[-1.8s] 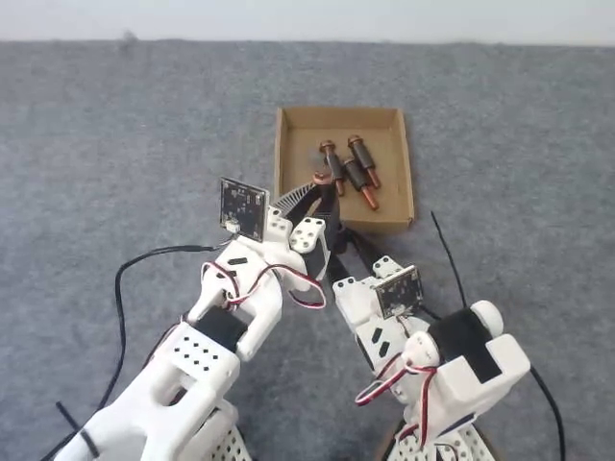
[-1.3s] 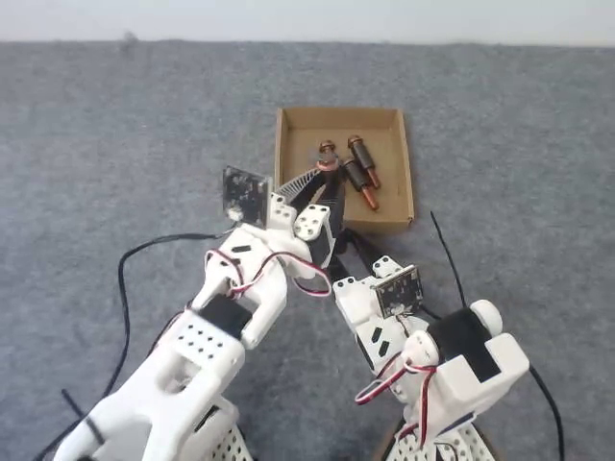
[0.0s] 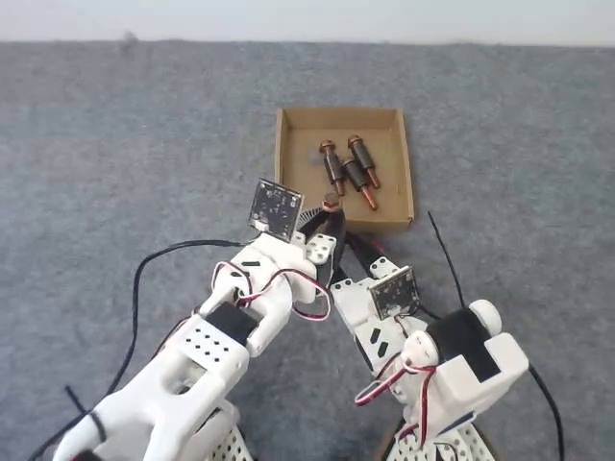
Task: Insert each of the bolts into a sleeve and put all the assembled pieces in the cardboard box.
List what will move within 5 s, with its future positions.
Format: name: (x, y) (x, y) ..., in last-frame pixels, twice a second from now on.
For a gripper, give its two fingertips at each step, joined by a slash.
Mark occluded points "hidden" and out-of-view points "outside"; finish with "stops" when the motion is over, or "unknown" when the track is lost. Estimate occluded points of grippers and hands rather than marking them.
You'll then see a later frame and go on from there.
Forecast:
copper bolt: (332, 215) (333, 217) (337, 233) (338, 234) (339, 234) (343, 233) (358, 226) (373, 212) (378, 183) (381, 165) hidden
black sleeve: hidden hidden (337, 230) (337, 230) (338, 230) (343, 230) (357, 220) (370, 203) (377, 174) (381, 156) hidden
left gripper: (324, 207)/(339, 210) (323, 206)/(348, 209) (325, 208)/(358, 218) (300, 208)/(336, 216) (271, 212)/(304, 217) (222, 233)/(235, 234) (200, 248)/(209, 248) (188, 258)/(197, 258) stops
right gripper: (327, 235)/(343, 230) (330, 233)/(346, 229) (331, 233)/(347, 229) (331, 233)/(347, 229) (331, 233)/(348, 228) (336, 233)/(352, 228) (348, 221)/(365, 217) (362, 205)/(379, 200) (368, 176)/(385, 172) (373, 163)/(390, 160) (375, 173)/(395, 169)

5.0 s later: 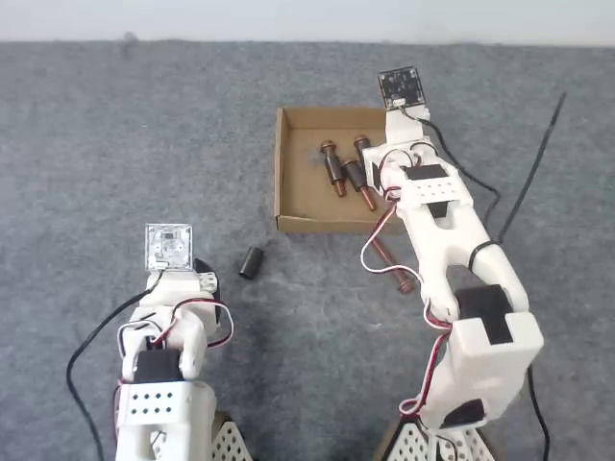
black sleeve: (251, 262) (251, 262) (251, 262) (251, 262) (251, 262) (251, 262) hidden hidden hidden (416, 263) (458, 293)
left gripper: (189, 259)/(198, 259) (157, 262)/(166, 261) (157, 272)/(166, 270) (152, 285)/(161, 282) (147, 287)/(157, 284) stops
right gripper: (375, 173)/(395, 169) (357, 188)/(381, 183) (300, 235)/(326, 231) (263, 253)/(291, 254) (246, 259)/(274, 262) (242, 260)/(269, 264) (243, 264)/(264, 267) (255, 261)/(273, 263) (317, 250)/(334, 252) (407, 261)/(425, 264) (449, 291)/(466, 294)

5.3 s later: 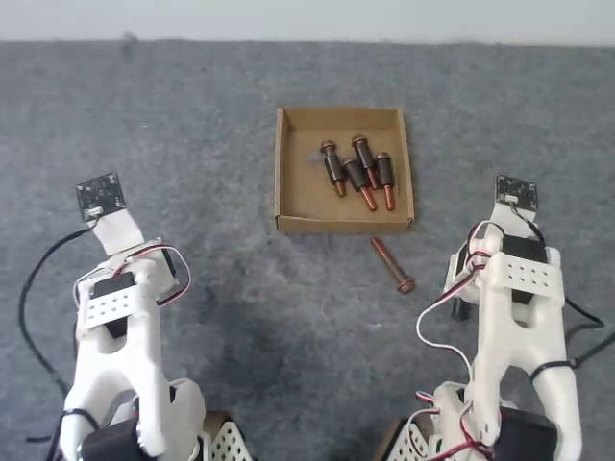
black sleeve: (462, 304) (458, 310) (458, 310) (458, 310) (458, 310) (452, 310) (471, 310) (485, 306) hidden hidden hidden
left gripper: (147, 287)/(157, 284) (147, 287)/(157, 284) (147, 287)/(157, 284) (147, 287)/(157, 284) (147, 287)/(157, 284) (147, 287)/(157, 284) (152, 284)/(162, 281) (204, 269)/(214, 270) (297, 259)/(306, 269) (350, 266)/(358, 286) (361, 259)/(370, 281)
right gripper: (454, 302)/(471, 305) (455, 303)/(483, 310) (448, 294)/(475, 300) (447, 306)/(472, 311) (449, 306)/(467, 310) (444, 306)/(462, 310) (463, 306)/(480, 311) (478, 300)/(496, 306) stops

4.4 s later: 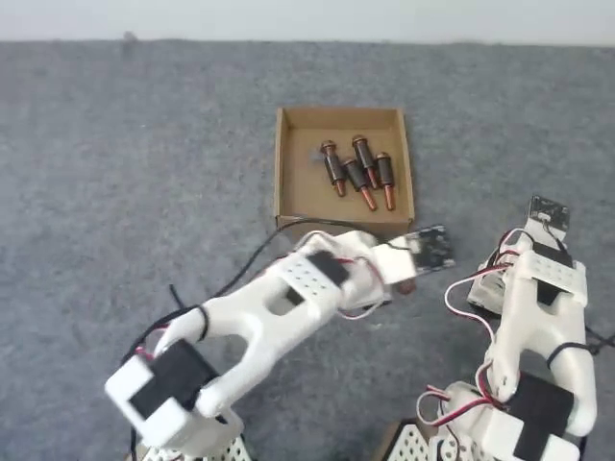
left gripper: (348, 267)/(356, 287) (359, 260)/(368, 282) (370, 254)/(380, 276) (380, 248)/(390, 271) (383, 253)/(392, 272) (381, 271)/(396, 286) (377, 271)/(390, 291) (384, 265)/(393, 287) (390, 262)/(398, 279) (387, 254)/(397, 265) (355, 255)/(366, 263)

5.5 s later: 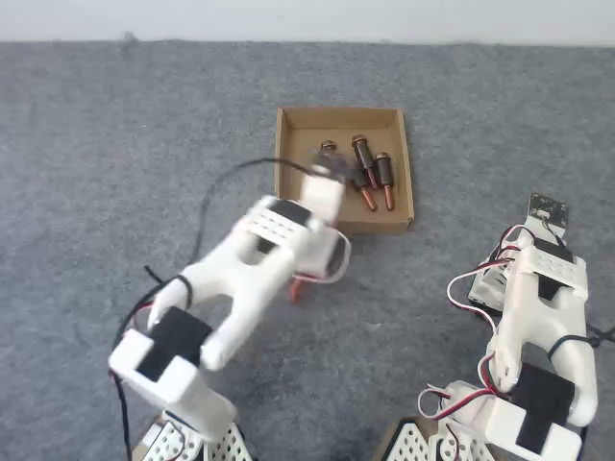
black sleeve: hidden hidden hidden hidden hidden hidden hidden hidden (389, 178) (336, 210) (316, 227)
copper bolt: (302, 272) (270, 256) (270, 256) (257, 258) (244, 259) (225, 263) (198, 271) (181, 275) (180, 273) (180, 271) (190, 254)
left gripper: (301, 251)/(313, 255) (263, 237)/(277, 237) (263, 238)/(277, 238) (250, 239)/(264, 239) (237, 240)/(251, 240) (218, 245)/(231, 244) (188, 254)/(201, 252) (170, 259)/(183, 256) (169, 256)/(182, 253) (168, 255)/(182, 252) (179, 239)/(193, 236)
right gripper: (481, 294)/(499, 300) (481, 294)/(499, 300) (481, 294)/(499, 300) (481, 294)/(499, 300) (481, 294)/(499, 300) (480, 275)/(497, 281) (475, 229)/(492, 233) (445, 185)/(463, 187) (379, 178)/(398, 175) (326, 213)/(345, 207) (307, 231)/(326, 226)

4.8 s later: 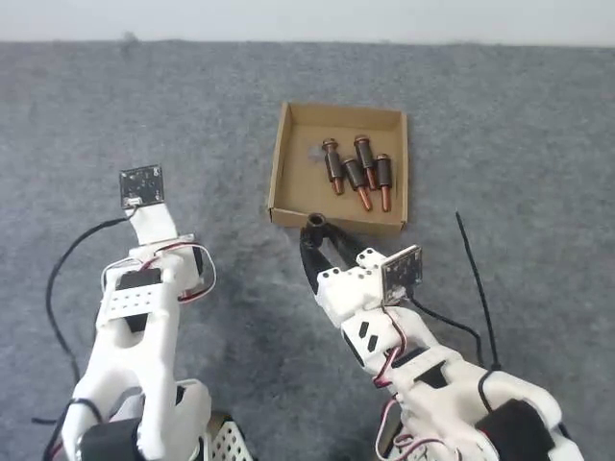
black sleeve: (316, 227) (316, 229) (316, 231) hidden hidden hidden hidden hidden hidden hidden (327, 237)
copper bolt: (180, 271) (205, 229) (230, 188) (267, 180) (310, 196) (305, 208) (304, 208) (307, 216) (311, 228) (317, 237) (327, 241)
left gripper: (168, 255)/(182, 252) (194, 215)/(209, 214) (220, 175)/(237, 176) (257, 169)/(274, 171) (302, 184)/(318, 188) (296, 196)/(312, 200) (294, 196)/(311, 200) (298, 204)/(314, 208) (302, 215)/(318, 220) (307, 222)/(328, 229) (309, 221)/(341, 235)
right gripper: (307, 230)/(326, 225) (307, 232)/(326, 227) (307, 234)/(326, 229) (306, 240)/(324, 234) (303, 248)/(320, 241) (296, 255)/(313, 247) (295, 254)/(312, 246) (300, 250)/(316, 242) (305, 246)/(321, 238) (312, 242)/(328, 235) (320, 240)/(336, 233)

